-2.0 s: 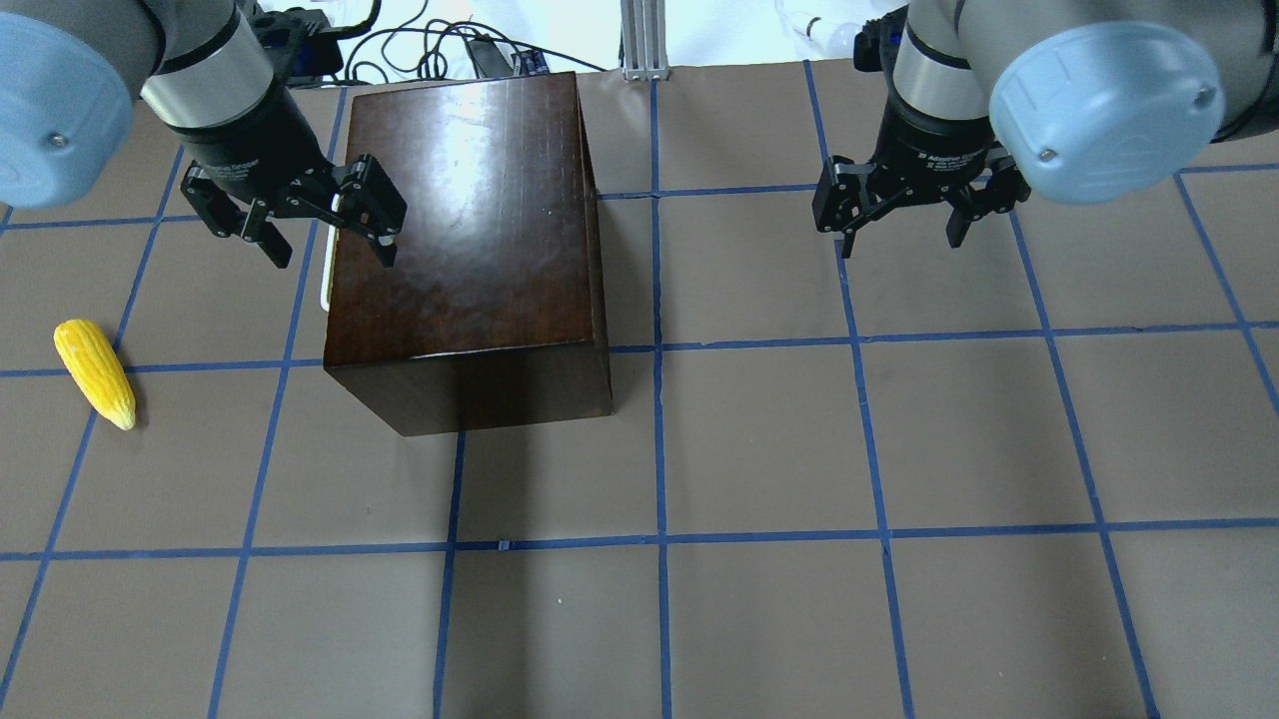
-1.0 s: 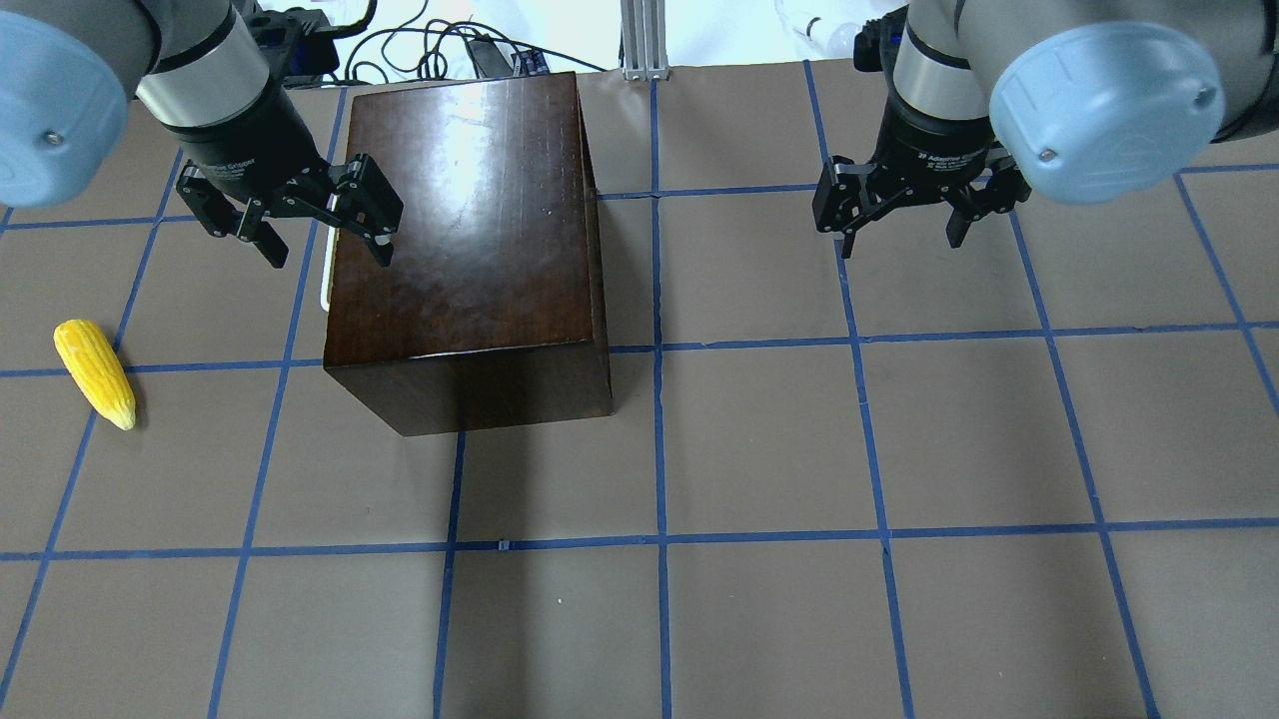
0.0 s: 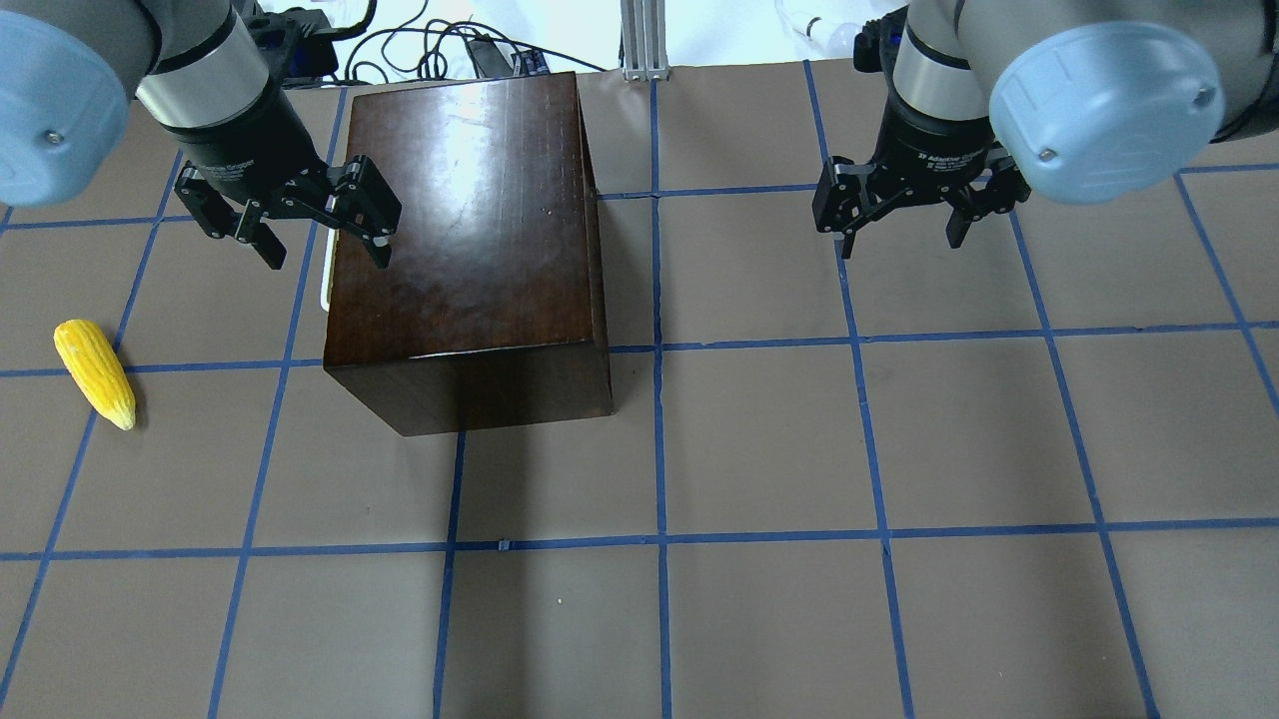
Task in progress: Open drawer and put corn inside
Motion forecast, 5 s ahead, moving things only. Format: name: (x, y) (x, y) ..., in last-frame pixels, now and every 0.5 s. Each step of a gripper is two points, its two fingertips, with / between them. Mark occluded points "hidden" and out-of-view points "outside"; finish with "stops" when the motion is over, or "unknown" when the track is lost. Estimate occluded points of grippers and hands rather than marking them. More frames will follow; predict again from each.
robot's left gripper: (288, 263)/(384, 261) (286, 261)/(383, 259) (273, 254)/(371, 250) (219, 242)/(318, 231) (134, 226)/(231, 211) (94, 226)/(179, 220) (158, 247)/(225, 241) (228, 267)/(284, 255) (263, 279)/(314, 261) (284, 284)/(331, 263) (297, 292)/(343, 271)

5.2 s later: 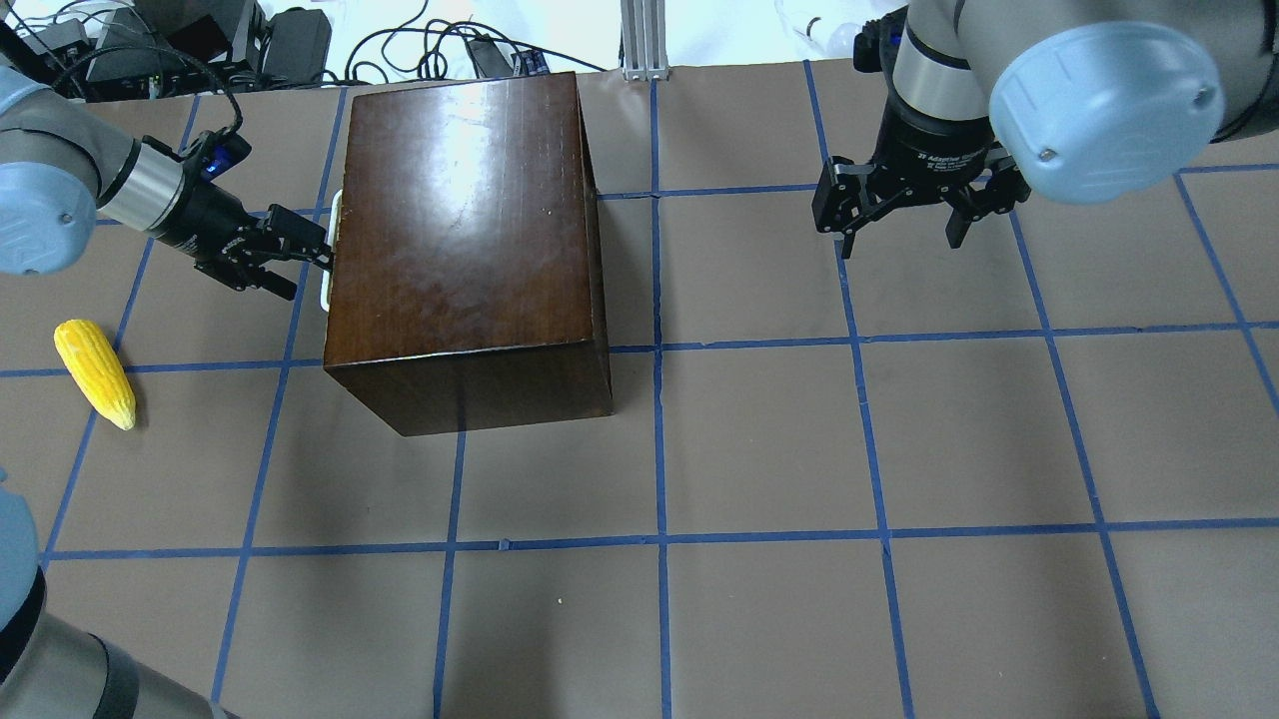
wooden drawer with white handle: (452, 262) (452, 262) (444, 262) (431, 262) (423, 262) (407, 262) (399, 262) (392, 262) (383, 262) (373, 262) (364, 261)
robot's left gripper: (299, 293)/(345, 272) (299, 294)/(346, 274) (288, 288)/(336, 271) (273, 281)/(324, 266) (267, 281)/(317, 266) (247, 285)/(297, 271) (238, 287)/(288, 274) (230, 288)/(282, 278) (216, 292)/(267, 281) (210, 285)/(260, 278) (200, 282)/(251, 278)

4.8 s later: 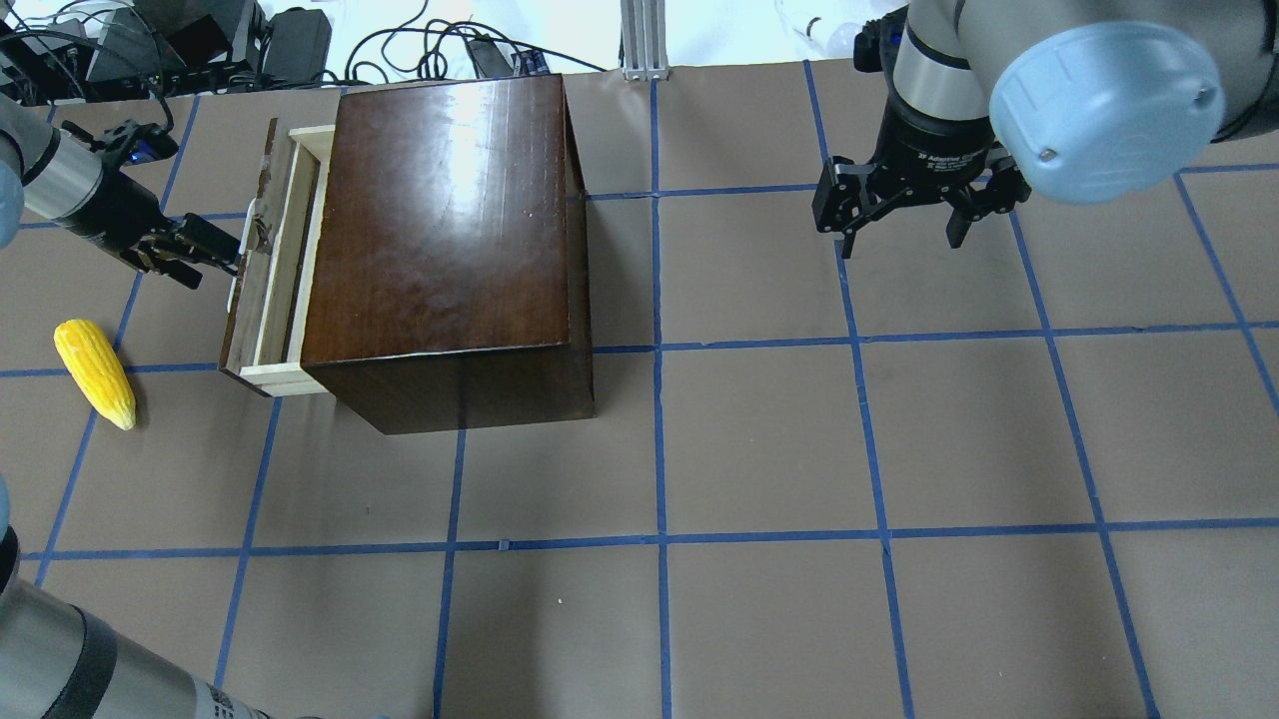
wooden drawer with white handle: (368, 262) (361, 260) (355, 260) (348, 260) (340, 260) (331, 262) stops
robot's left gripper: (203, 283)/(254, 278) (198, 279)/(249, 276) (192, 273)/(243, 271) (185, 273)/(237, 274) (177, 276)/(228, 277) (164, 279)/(216, 281) (154, 272)/(205, 276) (99, 261)/(155, 262) (8, 276)/(78, 267) outside/(49, 279) outside/(58, 307)

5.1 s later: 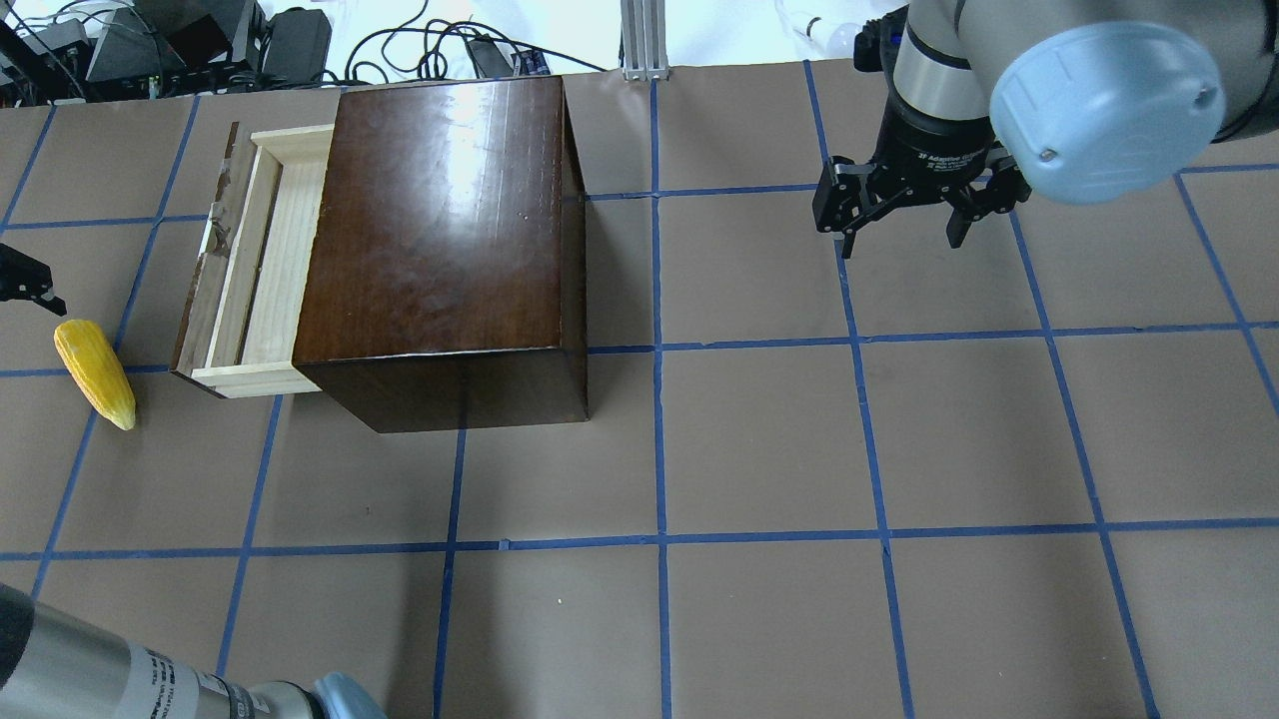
yellow corn cob: (94, 372) (94, 372) (94, 372) (94, 372) (90, 360) (84, 343) (78, 304) (72, 233) (159, 203) (227, 206) (250, 221)
robot's left gripper: outside/(59, 311) outside/(67, 337) (20, 375)/(88, 333) (45, 378)/(107, 334) (70, 382)/(121, 344) (83, 366)/(105, 350) (55, 300)/(75, 288) (40, 218)/(64, 209) (160, 181)/(184, 177) (234, 195)/(256, 193) (257, 212)/(278, 212)

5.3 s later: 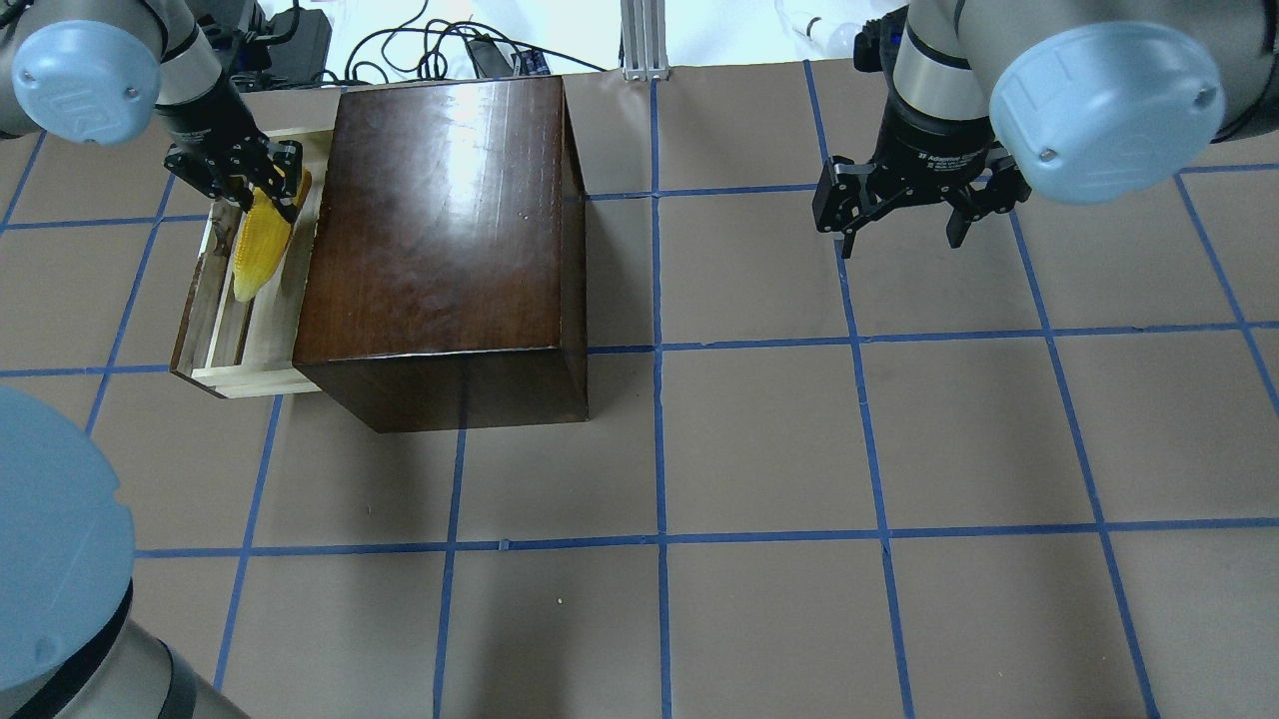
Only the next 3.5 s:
robot's left gripper: (264, 218)/(288, 217) (242, 212)/(305, 211) (224, 192)/(303, 191) (231, 159)/(314, 160) (285, 159)/(373, 155) (313, 191)/(404, 185) (312, 232)/(405, 226) (303, 235)/(398, 230)

